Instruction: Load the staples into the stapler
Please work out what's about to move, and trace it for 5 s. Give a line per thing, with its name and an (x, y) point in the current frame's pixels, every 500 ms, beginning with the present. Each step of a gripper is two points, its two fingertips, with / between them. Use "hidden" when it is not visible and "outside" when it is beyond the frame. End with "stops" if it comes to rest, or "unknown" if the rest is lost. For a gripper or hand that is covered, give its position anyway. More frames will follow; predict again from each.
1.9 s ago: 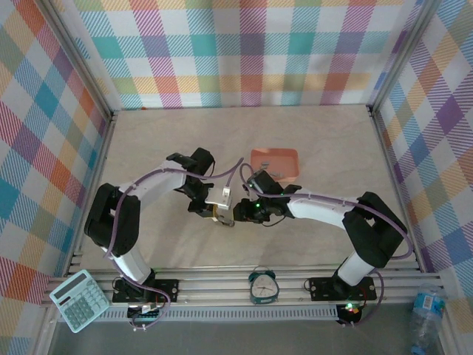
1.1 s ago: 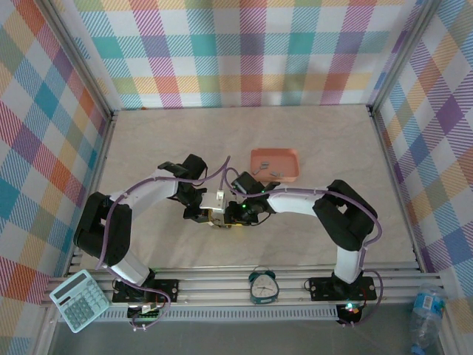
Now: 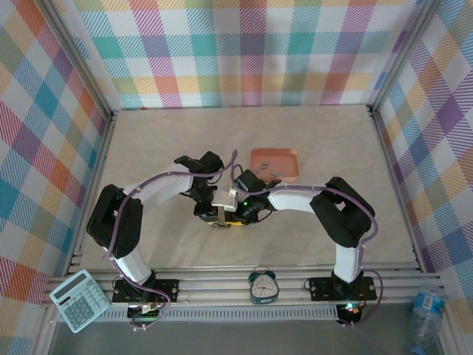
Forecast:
beige stapler: (218, 222) (218, 221) (215, 220) (215, 221) (215, 222) (214, 223) (214, 224) (224, 226) stops
robot's left gripper: (217, 213)/(215, 220) (215, 207)/(216, 218) (202, 207)/(203, 219) (205, 212)/(205, 221) (206, 215)/(206, 219) (207, 214)/(206, 219) (210, 216)/(209, 221) (221, 216)/(219, 223) (227, 211)/(226, 223) (203, 203)/(212, 214) (204, 205)/(213, 215)
robot's right gripper: (226, 222)/(231, 223) (226, 222)/(230, 223) (225, 222)/(230, 222) (225, 222)/(230, 223) (227, 223)/(234, 224) (237, 222)/(243, 224) (247, 220)/(253, 222) (255, 221)/(261, 223) (251, 221)/(259, 224) (231, 221)/(240, 223) (232, 226)/(240, 228)

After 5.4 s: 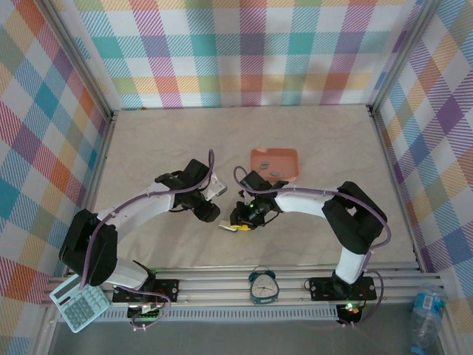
robot's left gripper: (205, 204)/(215, 214) (206, 203)/(216, 212) (209, 202)/(220, 210) (208, 207)/(219, 213) (212, 198)/(224, 204) (225, 183)/(237, 189) (242, 176)/(253, 181) (245, 185)/(256, 188) (255, 194)/(266, 196) (266, 195)/(277, 198) (252, 185)/(263, 186)
robot's right gripper: (232, 226)/(238, 228) (234, 229)/(239, 231) (233, 227)/(239, 229) (236, 230)/(239, 230) (233, 225)/(243, 225) (253, 207)/(262, 209) (276, 204)/(284, 209) (274, 206)/(280, 211) (273, 206)/(279, 210) (273, 205)/(279, 210) (276, 196)/(283, 202)

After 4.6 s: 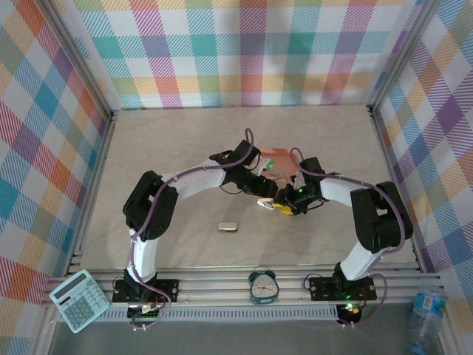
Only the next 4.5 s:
robot's left gripper: (264, 192)/(275, 195) (250, 187)/(262, 188) (243, 189)/(254, 189) (242, 190)/(254, 190) (242, 190)/(254, 190) (242, 190)/(253, 190) (242, 190)/(253, 190) (220, 168)/(238, 169) (147, 176)/(174, 172) (149, 184)/(174, 182)
robot's right gripper: (273, 204)/(280, 209) (275, 195)/(283, 201) (269, 200)/(278, 206) (270, 195)/(279, 200) (270, 202)/(276, 205) (272, 206)/(275, 207) (270, 206)/(276, 209) (270, 192)/(280, 195) (299, 169)/(322, 173) (306, 175)/(330, 175)

